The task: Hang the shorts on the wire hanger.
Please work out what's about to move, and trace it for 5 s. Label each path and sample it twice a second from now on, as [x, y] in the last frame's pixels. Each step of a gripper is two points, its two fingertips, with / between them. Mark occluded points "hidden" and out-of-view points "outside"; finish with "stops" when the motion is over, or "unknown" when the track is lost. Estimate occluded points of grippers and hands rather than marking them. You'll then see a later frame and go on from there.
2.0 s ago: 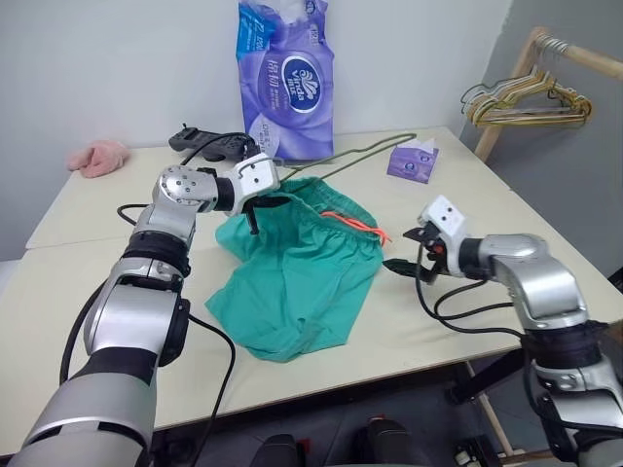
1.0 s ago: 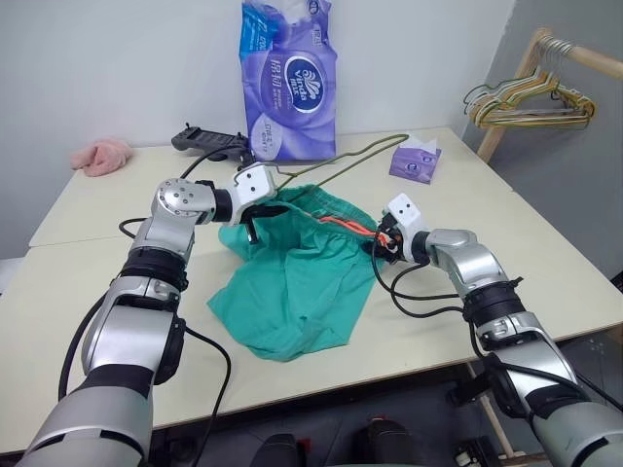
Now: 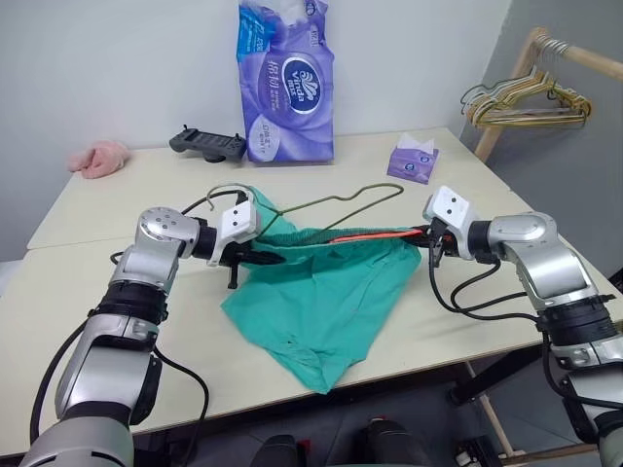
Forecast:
green shorts: [318, 292] [321, 298] [324, 304] [325, 303] [326, 306] [328, 310] [333, 303] [337, 295] [345, 289] [352, 288] [359, 286]
green wire hanger: [301, 221] [304, 227] [306, 240] [307, 242] [311, 246] [313, 248] [321, 247] [328, 245] [338, 244] [344, 246] [350, 247]
left gripper: [284, 257]/[285, 260] [282, 255]/[283, 258] [280, 257]/[280, 261] [280, 257]/[280, 261] [281, 260]/[281, 263] [281, 259]/[281, 263] [289, 256]/[289, 260] [296, 254]/[296, 257] [308, 255]/[308, 259] [314, 254]/[314, 257] [320, 252]/[320, 256]
right gripper: [402, 234]/[401, 238] [404, 245]/[403, 249] [407, 256]/[405, 261] [404, 252]/[402, 257] [407, 250]/[406, 255] [409, 263]/[407, 268] [393, 257]/[392, 261] [377, 251]/[377, 255] [370, 247]/[370, 251] [379, 248]/[379, 252] [389, 250]/[389, 253]

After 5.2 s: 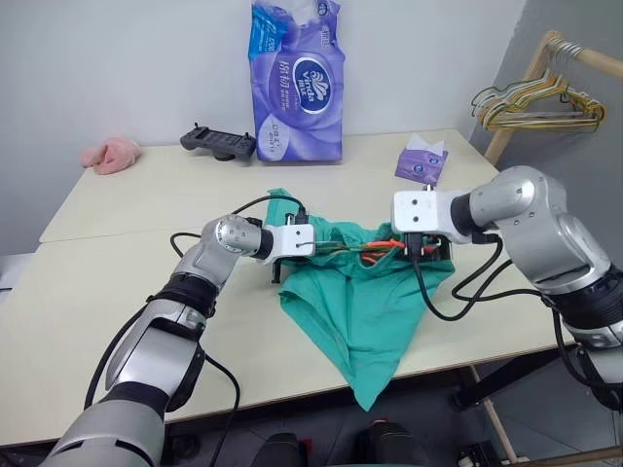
green shorts: [362, 286] [361, 279] [365, 277] [366, 276] [365, 274] [363, 273] [364, 272] [371, 257] [424, 236] [525, 249] [581, 271]
green wire hanger: [352, 247] [352, 237] [354, 234] [353, 234] [351, 234] [351, 232] [355, 226] [382, 198] [481, 172] [574, 185] hidden
left gripper: [322, 252]/[322, 256] [316, 242]/[316, 246] [318, 240]/[318, 244] [316, 241]/[316, 245] [314, 239]/[314, 246] [301, 212]/[303, 245] [289, 207]/[300, 244] [305, 200]/[329, 233] [350, 190]/[383, 220] [403, 204]/[434, 243] [471, 219]/[498, 271]
right gripper: [392, 250]/[392, 254] [390, 235]/[393, 261] [381, 225]/[387, 262] [377, 234]/[380, 252] [376, 238]/[376, 244] [377, 237]/[377, 241] [391, 241]/[391, 245] [413, 240]/[412, 244] [471, 241]/[469, 245] [533, 253]/[531, 257] outside

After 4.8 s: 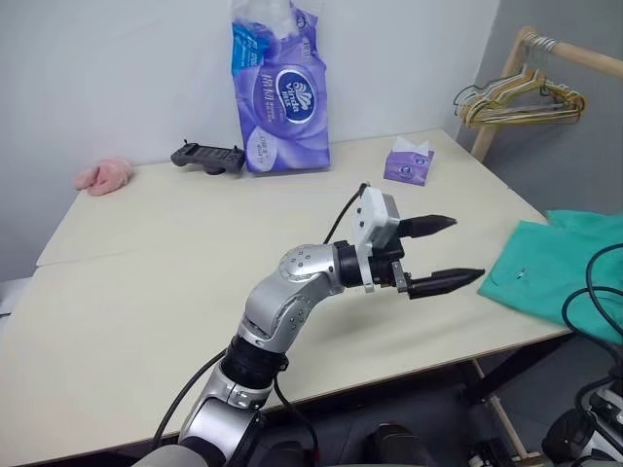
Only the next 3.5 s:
green shorts: [576, 268] [589, 275] [594, 279] [598, 282] [596, 283] [590, 279] [590, 279] [606, 300]
left gripper: [458, 221]/[486, 270] [492, 216]/[517, 271] [494, 213]/[520, 269] [492, 211]/[520, 266] [489, 209]/[516, 264] [471, 203]/[498, 254] [386, 206]/[419, 238] [245, 232]/[292, 233]

